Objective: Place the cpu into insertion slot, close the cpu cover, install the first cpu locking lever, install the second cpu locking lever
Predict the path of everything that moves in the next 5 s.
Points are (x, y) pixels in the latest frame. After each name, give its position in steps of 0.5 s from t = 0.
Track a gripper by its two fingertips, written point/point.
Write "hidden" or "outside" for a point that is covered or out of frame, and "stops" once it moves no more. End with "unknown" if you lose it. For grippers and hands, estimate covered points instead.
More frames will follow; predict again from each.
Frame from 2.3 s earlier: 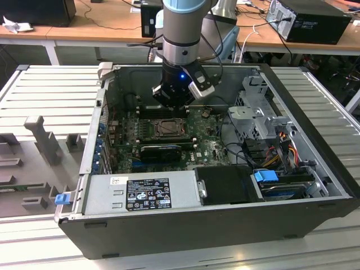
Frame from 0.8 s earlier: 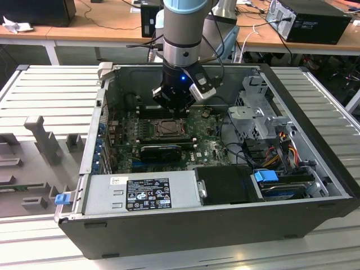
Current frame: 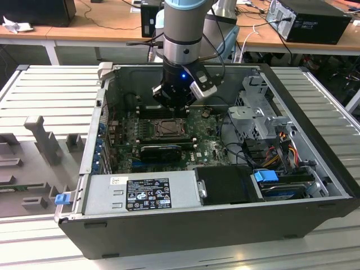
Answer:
gripper: (176, 117)/(176, 117) (176, 120)/(176, 120) (177, 120)/(177, 120) (177, 125)/(177, 125) (177, 128)/(177, 128) (176, 130)/(176, 130) (172, 132)/(171, 132) (166, 133)/(166, 133) (163, 137)/(163, 137) (156, 137)/(155, 138) (154, 138)/(154, 138)

